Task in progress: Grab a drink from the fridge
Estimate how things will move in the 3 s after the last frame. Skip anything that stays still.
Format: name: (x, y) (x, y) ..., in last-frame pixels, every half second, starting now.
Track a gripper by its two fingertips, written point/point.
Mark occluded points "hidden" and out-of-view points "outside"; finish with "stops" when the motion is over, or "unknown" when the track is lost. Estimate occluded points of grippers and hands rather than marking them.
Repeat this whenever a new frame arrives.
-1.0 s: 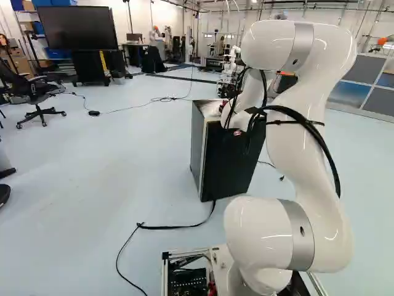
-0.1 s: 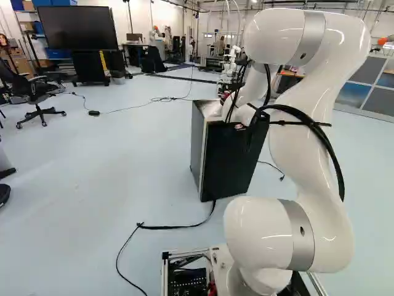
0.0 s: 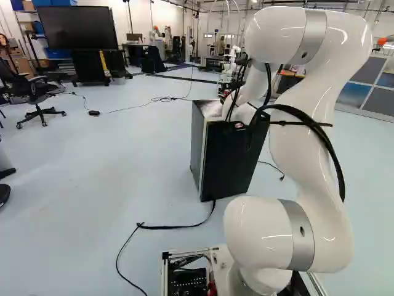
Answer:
robot's right gripper: (222, 97)/(230, 96) (223, 93)/(230, 93) (222, 94)/(229, 93) (219, 96)/(227, 95) (216, 101)/(224, 101) (213, 111)/(222, 111) (211, 121)/(221, 121)

